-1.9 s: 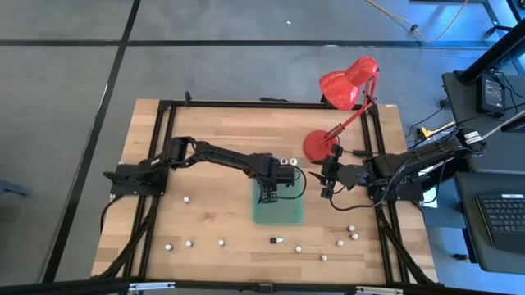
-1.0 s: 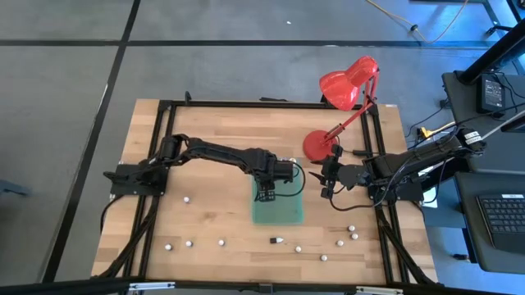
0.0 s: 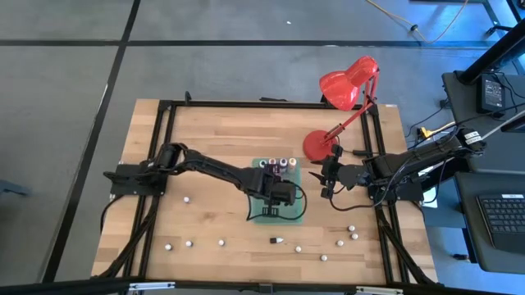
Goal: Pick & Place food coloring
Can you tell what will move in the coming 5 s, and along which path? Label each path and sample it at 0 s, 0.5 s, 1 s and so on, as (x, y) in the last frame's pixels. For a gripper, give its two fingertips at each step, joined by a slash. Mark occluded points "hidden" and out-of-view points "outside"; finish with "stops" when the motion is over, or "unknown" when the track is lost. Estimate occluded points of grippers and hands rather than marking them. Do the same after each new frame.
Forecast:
robot's left gripper: (278, 187)/(278, 195) (279, 179)/(279, 187) (279, 173)/(279, 181) (276, 175)/(276, 182) (272, 174)/(272, 182) (258, 168)/(258, 176) (238, 160)/(239, 168) stops
robot's right gripper: (309, 172)/(311, 163) (309, 172)/(311, 163) (309, 172)/(311, 163) (309, 172)/(311, 163) (309, 172)/(312, 163) (309, 173)/(311, 164) (311, 200)/(309, 182) (342, 212)/(351, 203) (344, 234)/(354, 223) (346, 233)/(354, 225) (351, 230)/(353, 228)

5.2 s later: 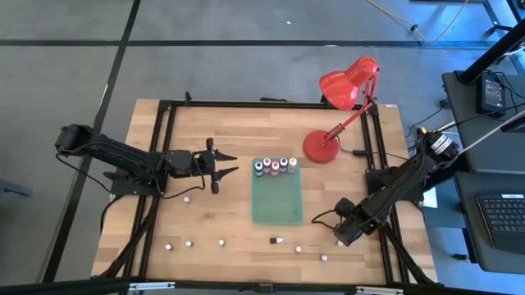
robot's right gripper: (353, 227)/(355, 225) (313, 202)/(314, 199) (294, 187)/(295, 184) (292, 188)/(292, 185) (292, 192)/(292, 188) stops

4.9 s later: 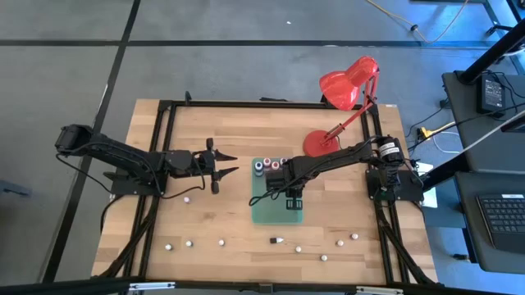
robot's right gripper: (292, 193)/(293, 187) (299, 192)/(300, 182) (330, 218)/(335, 208) (350, 235)/(357, 228) (349, 239)/(355, 232) (352, 239)/(356, 234) (358, 227)/(360, 224) (316, 198)/(317, 194) (293, 198)/(293, 195) (293, 204)/(293, 199) (294, 204)/(293, 198)

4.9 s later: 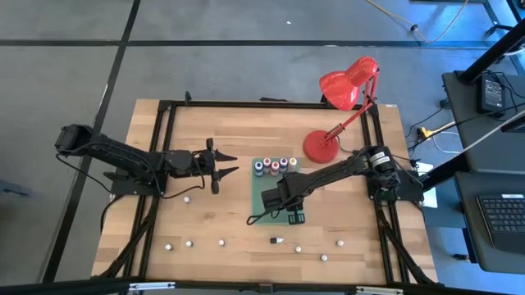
robot's left gripper: (238, 159)/(239, 167) (238, 159)/(239, 167) (239, 161)/(239, 169) (210, 178)/(214, 183) (189, 192)/(195, 195) (183, 195)/(189, 197) stops
robot's right gripper: (294, 204)/(293, 199) (296, 203)/(295, 195) (310, 197)/(311, 189) (310, 192)/(311, 184) (310, 192)/(310, 184) (310, 192)/(310, 184) (310, 192)/(310, 184) (306, 181)/(308, 174) (305, 180)/(308, 173) (306, 193)/(308, 186) (306, 193)/(308, 186)

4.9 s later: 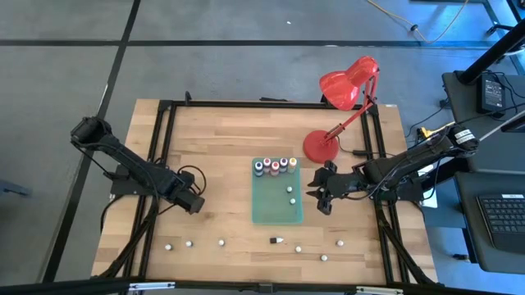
robot's left gripper: (183, 199)/(190, 202) (187, 199)/(190, 200) (242, 189)/(243, 192) (267, 183)/(267, 187) (264, 190)/(264, 194) (262, 189)/(262, 193) (262, 189)/(262, 193) (261, 187)/(261, 194) (264, 181)/(264, 189) (253, 199)/(252, 207) (243, 210)/(241, 217)
robot's right gripper: (306, 193)/(308, 186) (306, 193)/(308, 186) (307, 193)/(308, 186) (307, 193)/(308, 186) (307, 193)/(308, 185) (307, 193)/(308, 185) (307, 193)/(308, 185) (306, 194)/(307, 186) (308, 198)/(308, 190) (305, 198)/(305, 189) (319, 223)/(316, 208)

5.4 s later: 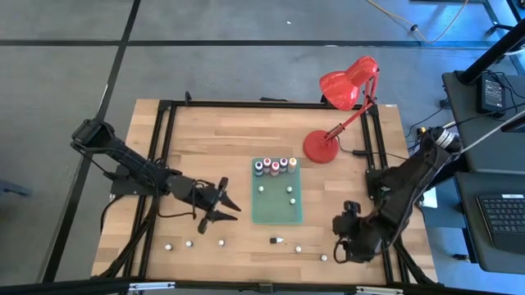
robot's right gripper: (338, 243)/(338, 228) (340, 248)/(341, 234) (341, 246)/(342, 237) (340, 246)/(340, 240) (341, 241)/(341, 238) (304, 207)/(303, 204) (284, 202)/(283, 199) (285, 207)/(284, 201) (285, 209)/(283, 199) (293, 211)/(292, 199) (307, 223)/(306, 210)

